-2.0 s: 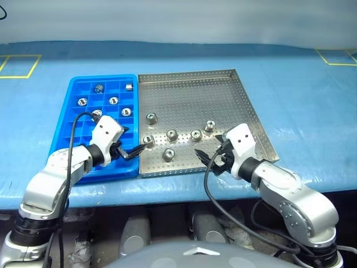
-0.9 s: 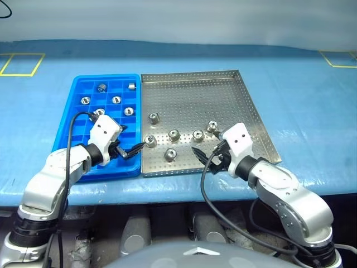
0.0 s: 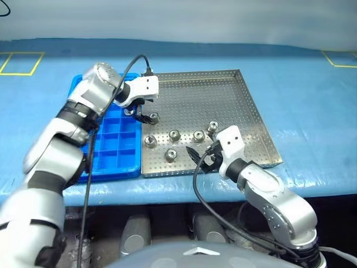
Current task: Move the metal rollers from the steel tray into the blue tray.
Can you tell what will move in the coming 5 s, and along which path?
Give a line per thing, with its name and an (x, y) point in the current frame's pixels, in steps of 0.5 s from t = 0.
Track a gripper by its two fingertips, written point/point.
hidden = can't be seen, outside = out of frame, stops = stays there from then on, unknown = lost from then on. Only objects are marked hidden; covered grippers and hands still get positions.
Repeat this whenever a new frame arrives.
metal roller: (155, 118) (144, 120) (154, 118) (158, 116) (163, 116) (160, 116) (157, 116) (146, 111) (104, 89) (88, 109) hidden
metal roller: (174, 136) (166, 136) (163, 136) (167, 135) (171, 135) (168, 135) (166, 135) (165, 135) (168, 135) (178, 135) (177, 135)
metal roller: (171, 155) (163, 156) (161, 156) (164, 155) (168, 155) (166, 155) (163, 155) (162, 155) (166, 154) (175, 154) (173, 153)
metal roller: (150, 141) (142, 143) (139, 144) (143, 143) (147, 141) (144, 142) (142, 143) (141, 143) (144, 142) (155, 140) (153, 140)
metal roller: (213, 127) (203, 125) (201, 124) (205, 125) (209, 126) (206, 125) (203, 124) (202, 124) (206, 125) (217, 128) (215, 127)
metal roller: (199, 136) (190, 135) (187, 134) (191, 135) (195, 135) (192, 135) (190, 134) (189, 134) (192, 134) hidden hidden
left gripper: (153, 101)/(156, 122) (146, 109)/(142, 127) (148, 112)/(131, 119) (157, 101)/(148, 114) (164, 103)/(164, 118) (161, 107)/(160, 120) (158, 110)/(156, 121) (147, 107)/(146, 117) (103, 86)/(109, 94) (85, 108)/(94, 114) (76, 123)/(86, 128)
right gripper: (186, 146)/(208, 133) (190, 145)/(214, 136) (191, 145)/(215, 136) (189, 145)/(213, 136) (187, 145)/(210, 135) (189, 145)/(213, 136) (191, 144)/(215, 136) (190, 143)/(215, 135) (180, 140)/(204, 130) (160, 145)/(180, 131) (162, 149)/(184, 136)

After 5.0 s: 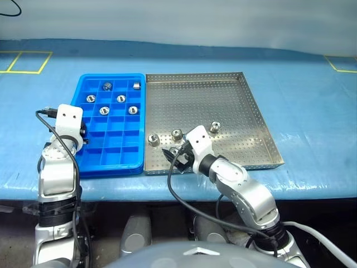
metal roller: (177, 135) (177, 135) (168, 135) (163, 135) (165, 131) (129, 88) (98, 121) (101, 136) (103, 138) hidden hidden
metal roller: (173, 153) (173, 154) (166, 155) (161, 155) (161, 155) (162, 155) hidden hidden hidden (167, 154) (165, 154)
metal roller: (153, 140) (153, 140) (145, 142) (140, 143) (140, 143) (142, 143) (155, 140) (158, 139) (155, 140) (146, 141) (144, 142)
metal roller: (215, 127) (215, 127) (206, 125) (200, 123) (201, 123) (202, 124) (217, 128) (220, 129) (218, 128) (208, 125) (205, 124)
metal roller: hidden hidden (192, 135) (187, 134) (187, 134) (189, 134) (202, 136) (206, 137) (203, 136) (194, 134) (192, 134)
left gripper: (76, 123)/(86, 128) (113, 92)/(137, 101) (168, 106)/(172, 126) (166, 123)/(168, 142) (166, 125)/(166, 137) (129, 83)/(137, 90) (96, 116)/(106, 123) (98, 127)/(112, 134) (122, 122)/(138, 134) (167, 126)/(169, 147) (171, 145)/(163, 165)
right gripper: (162, 149)/(184, 136) (167, 145)/(188, 131) (183, 142)/(206, 133) (186, 143)/(210, 135) (186, 142)/(210, 135) (179, 140)/(202, 131) (147, 149)/(166, 131) (147, 150)/(165, 131) (162, 149)/(180, 131) (185, 147)/(205, 131) (184, 150)/(206, 137)

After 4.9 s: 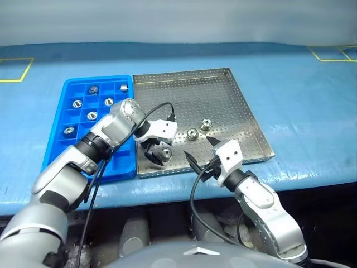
metal roller: (69, 132) (64, 135) (65, 134) hidden (99, 117) (95, 119) (87, 122) (84, 124) (86, 122) (89, 121) (95, 119)
metal roller: hidden hidden hidden (100, 138) (107, 135) (109, 135) hidden hidden hidden (101, 138) (106, 136)
metal roller: (166, 154) (163, 155) (156, 114) (101, 113) (88, 137) (82, 150) (78, 155) (77, 157) (79, 157) (80, 157) (85, 154)
metal roller: (144, 142) (140, 143) (142, 142) (158, 139) hidden hidden hidden (156, 139) (161, 135) (166, 131) (154, 120)
metal roller: (206, 125) (201, 123) (202, 124) (221, 129) (227, 131) (226, 131) (220, 129) (217, 128) (220, 128) (222, 128) hidden
metal roller: (192, 134) (188, 133) (189, 134) (206, 137) (212, 139) (211, 138) (205, 137) (202, 136) hidden hidden hidden
left gripper: (172, 145)/(163, 165) (168, 149)/(163, 164) (156, 107)/(162, 119) (96, 109)/(109, 115) (83, 133)/(96, 137) (87, 139)/(104, 144) (112, 128)/(131, 140) (121, 126)/(144, 139) (120, 130)/(143, 142) (119, 134)/(142, 146) (100, 139)/(126, 149)
right gripper: (185, 151)/(206, 137) (184, 149)/(206, 136) (166, 151)/(186, 132) (139, 155)/(153, 131) (126, 161)/(138, 134) (128, 159)/(140, 134) (147, 152)/(159, 131) (156, 147)/(168, 130) (159, 142)/(169, 128) (161, 136)/(170, 126) (150, 126)/(157, 115)

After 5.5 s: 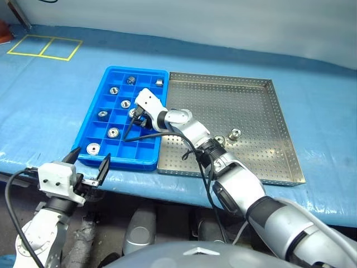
metal roller: (103, 115) (111, 112) (98, 117) (77, 128) (72, 131) (72, 131) (73, 130) (82, 126) (96, 119) (100, 117) (92, 120)
metal roller: (113, 133) (120, 130) hidden (91, 145) (86, 147) (86, 148) (87, 147) (94, 143) (107, 136) (110, 134) hidden
metal roller: (93, 149) (100, 145) (88, 152) hidden (66, 169) (67, 168) (68, 168) (75, 162) (87, 153) (91, 150) (84, 156)
metal roller: (133, 113) (142, 116) hidden hidden (109, 129) (109, 129) (110, 128) (118, 126) (131, 121) (134, 121) (127, 123)
metal roller: (235, 134) (242, 137) (231, 133) (213, 127) (209, 125) (210, 124) (212, 123) (188, 120) (147, 118) (145, 135) (141, 140)
metal roller: (219, 141) (225, 143) (215, 140) (198, 136) (195, 135) (195, 135) (196, 135) (202, 137) (213, 139) (216, 140) (210, 138)
left gripper: (80, 147)/(109, 154) (82, 143)/(111, 151) (114, 127)/(139, 139) (146, 119)/(165, 136) (151, 124)/(169, 141) (151, 125)/(169, 141) (150, 125)/(169, 141) (130, 129)/(151, 142) (100, 136)/(126, 145) (97, 136)/(123, 144) (124, 125)/(147, 138)
right gripper: (131, 120)/(136, 109) (133, 118)/(141, 108) (171, 112)/(184, 106) (210, 118)/(224, 112) (210, 128)/(222, 120) (209, 128)/(220, 119) (206, 125)/(217, 116) (181, 123)/(192, 114) (141, 124)/(151, 113) (133, 136)/(145, 126) (177, 125)/(192, 119)

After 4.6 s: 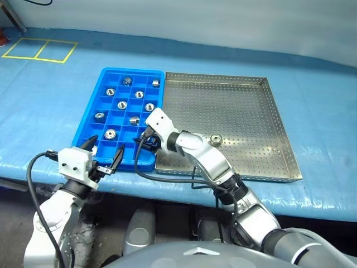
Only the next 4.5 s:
metal roller: (100, 117) (90, 121) (76, 128) (74, 129) (75, 129) (77, 128) (91, 121) (107, 114) (108, 114) (78, 130)
metal roller: (110, 134) hidden (90, 145) (88, 146) (89, 145) (90, 144) hidden (117, 132) (116, 132) (88, 146)
metal roller: (91, 150) (82, 157) (71, 165) (69, 166) (70, 166) (71, 164) (83, 156) (97, 147) (97, 147) (69, 166)
metal roller: (134, 121) (126, 123) (113, 127) (112, 127) (112, 128) (114, 127) (126, 124) (141, 119) (141, 119) hidden
metal roller: (147, 140) (139, 140) hidden hidden hidden (130, 143) (140, 140) (153, 136) (152, 136) (127, 143)
metal roller: (216, 140) (209, 137) (197, 136) (198, 137) (194, 134) (183, 117) (150, 124) (125, 147) (127, 149) hidden
left gripper: (98, 135)/(124, 144) (131, 122)/(153, 136) (145, 119)/(165, 135) (146, 124)/(165, 139) (144, 127)/(163, 141) (130, 126)/(151, 138) (102, 133)/(127, 142) (78, 143)/(108, 151) (104, 127)/(131, 138) (138, 114)/(158, 128)
right gripper: (133, 140)/(146, 129) (187, 121)/(203, 116) (191, 137)/(208, 132) (188, 135)/(203, 130) (185, 129)/(198, 125) (172, 112)/(184, 107) (139, 124)/(150, 115) (115, 151)/(124, 139) (128, 145)/(142, 135) (187, 134)/(209, 123)

